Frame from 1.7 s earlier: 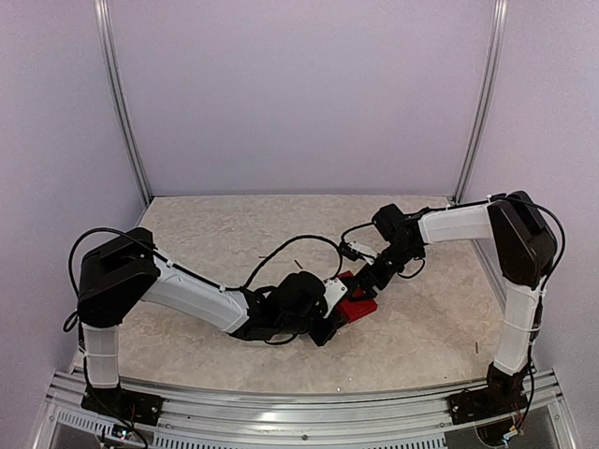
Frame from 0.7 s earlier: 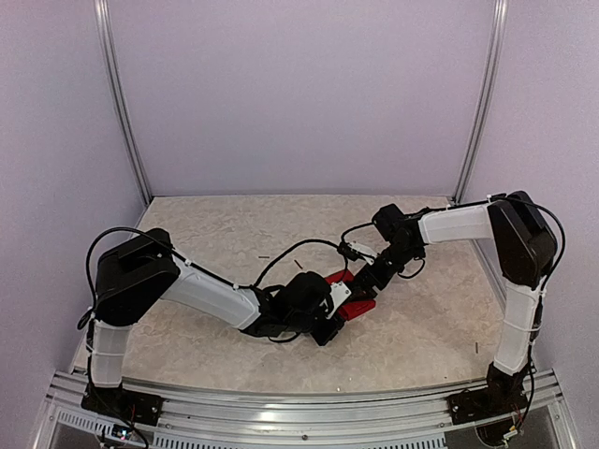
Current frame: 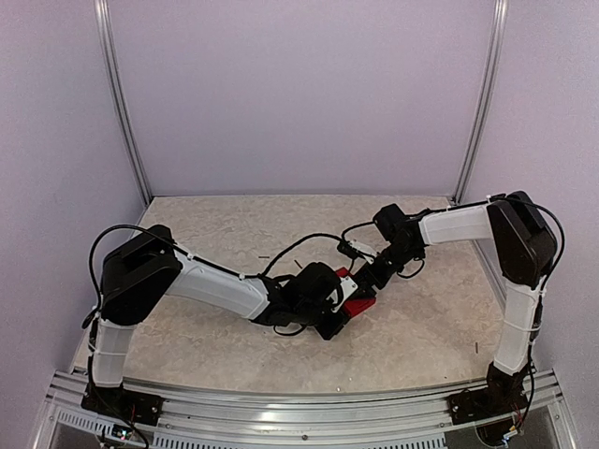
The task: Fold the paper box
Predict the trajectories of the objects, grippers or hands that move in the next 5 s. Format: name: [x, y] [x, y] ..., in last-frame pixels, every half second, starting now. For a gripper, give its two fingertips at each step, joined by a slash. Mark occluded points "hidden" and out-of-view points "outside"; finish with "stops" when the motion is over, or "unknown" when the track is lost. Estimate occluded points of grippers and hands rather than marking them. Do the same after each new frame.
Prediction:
robot's left gripper: [346, 319]/[346, 319] [348, 317]/[348, 317] [351, 315]/[351, 316] [341, 306]/[349, 313] [308, 274]/[318, 281] [306, 285]/[312, 289] [311, 286]/[314, 288] [314, 286]/[314, 286] [315, 283]/[315, 283] [316, 283]/[317, 284] [323, 292]/[323, 292]

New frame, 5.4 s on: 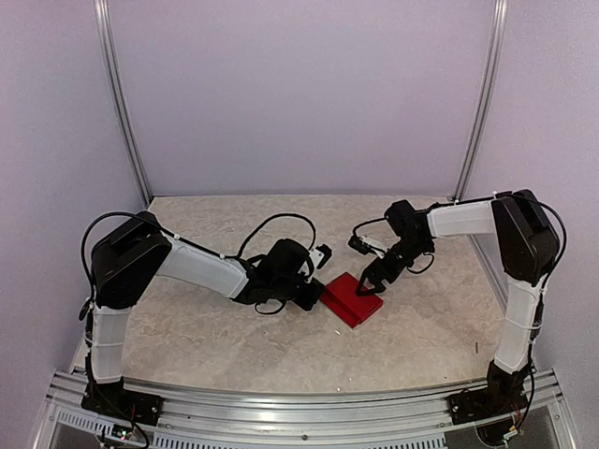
robot's left gripper: [322, 291]/[322, 291] [321, 294]/[321, 294] [320, 296]/[320, 296] [321, 297]/[321, 297] [319, 297]/[319, 298] [315, 299]/[317, 301] [314, 288]/[320, 292] [317, 303]/[320, 305] [312, 297]/[317, 299] [316, 290]/[321, 291] [320, 294]/[320, 294]
robot's right gripper: [358, 293]/[371, 280] [380, 266]/[397, 247] [380, 262]/[392, 246] [362, 302]/[370, 286] [358, 295]/[362, 289] stops

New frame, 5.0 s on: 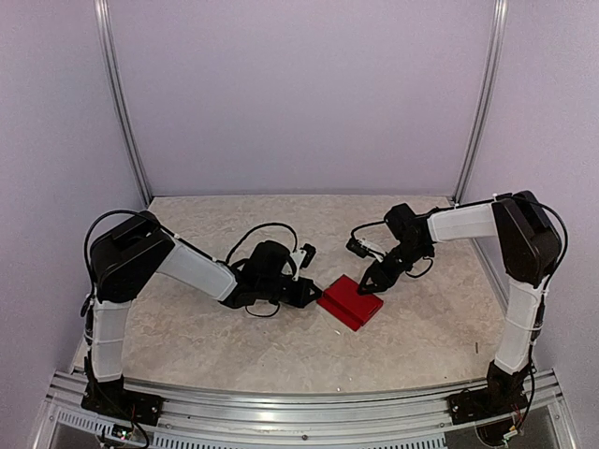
robot's right gripper: [360, 292]/[364, 288] [367, 284]/[370, 279] [347, 304]/[348, 299] [345, 304]/[346, 299] [345, 304]/[346, 300] [345, 304]/[346, 299] [346, 302]/[348, 298] [348, 300]/[349, 297] stops

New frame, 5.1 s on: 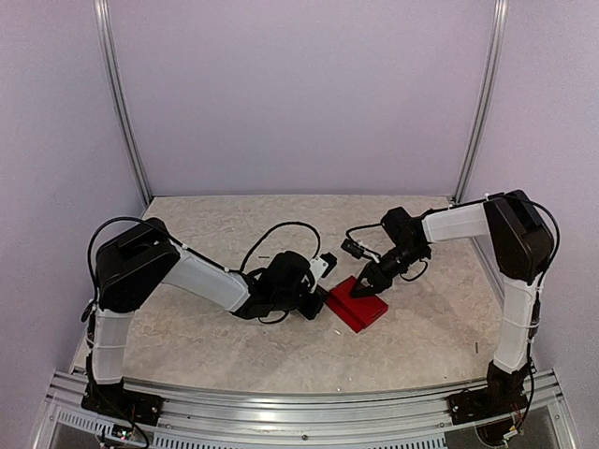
red paper box: [357, 304] [361, 303] [365, 302] [366, 302] stops
robot's left gripper: [328, 296]/[328, 296] [332, 295]/[333, 295] [336, 295]/[336, 295] [337, 295]/[337, 296] [339, 294]/[339, 294] [340, 292]/[340, 292] [339, 285]/[342, 287] [336, 274]/[349, 283] [370, 310]/[378, 318] [373, 321]/[379, 327] [375, 322]/[376, 322]
robot's right gripper: [351, 296]/[352, 293] [354, 294]/[357, 289] [358, 287]/[361, 281] [365, 282]/[371, 273] [368, 291]/[375, 282] [368, 291]/[374, 283] stops

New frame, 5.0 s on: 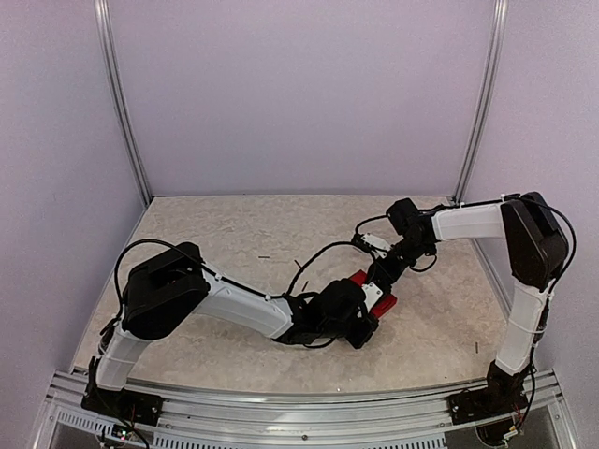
red paper box: [367, 297] [366, 297] [366, 297] [366, 297] [366, 297] [365, 297] [365, 302] [367, 309] [368, 312] stops
robot's left gripper: [375, 322]/[376, 322] [373, 320]/[373, 320] [367, 316]/[367, 317] [368, 316]/[368, 317] [374, 313]/[374, 313] [364, 313]/[369, 318] [297, 314]/[317, 314] [305, 311]/[323, 308] [307, 317]/[326, 314] stops
robot's right gripper: [365, 287]/[372, 280] [365, 287]/[371, 280] [365, 287]/[371, 280] [364, 287]/[371, 280] [364, 287]/[371, 280] [364, 287]/[371, 280] [364, 289]/[373, 280] [369, 300]/[379, 290] [375, 305]/[384, 296] stops

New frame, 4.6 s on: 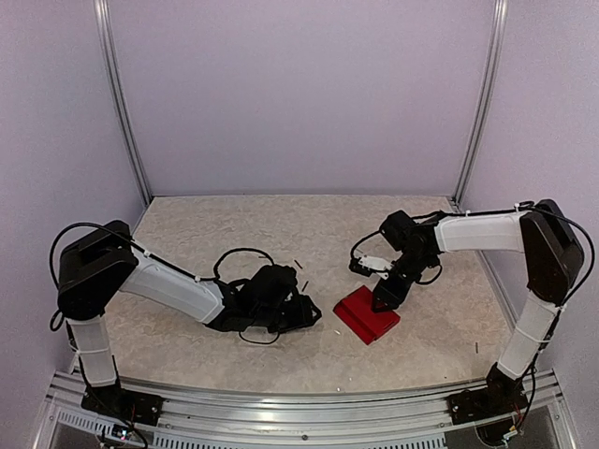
robot's left gripper: [303, 318]/[320, 314] [309, 321]/[326, 313] [327, 313]/[341, 305] [347, 310]/[360, 303] [345, 311]/[357, 305] [352, 290]/[364, 283] [321, 310]/[336, 304] [334, 319]/[348, 312] [343, 316]/[356, 308] [343, 315]/[356, 307] [344, 311]/[357, 303]
robot's right gripper: [374, 310]/[380, 299] [374, 310]/[381, 299] [382, 308]/[393, 299] [395, 296]/[405, 288] [396, 297]/[404, 288] [399, 303]/[407, 293] [398, 290]/[403, 282] [374, 310]/[377, 303] [369, 312]/[371, 306] stops

